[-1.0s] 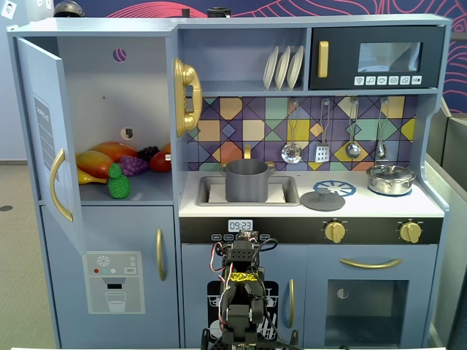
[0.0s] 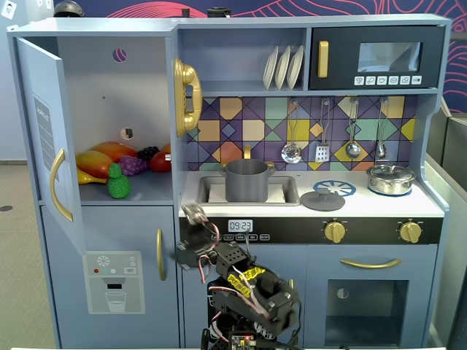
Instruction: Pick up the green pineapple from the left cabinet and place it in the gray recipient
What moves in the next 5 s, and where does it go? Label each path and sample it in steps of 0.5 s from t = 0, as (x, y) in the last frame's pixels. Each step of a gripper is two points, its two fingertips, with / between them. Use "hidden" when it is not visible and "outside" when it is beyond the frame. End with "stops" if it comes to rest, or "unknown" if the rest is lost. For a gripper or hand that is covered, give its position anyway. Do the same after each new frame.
green toy pineapple: (118, 182) (118, 182) (118, 182) (120, 179) (117, 177) (214, 147) hidden hidden hidden hidden hidden
black robot gripper: (171, 256)/(175, 253) (125, 211)/(129, 209) (110, 198)/(137, 188) (107, 187)/(131, 179) (105, 185)/(127, 174) (205, 154)/(222, 147) (230, 147)/(249, 146) (236, 158)/(260, 156) (237, 191)/(254, 190) (237, 224)/(247, 224) (238, 251)/(242, 251)

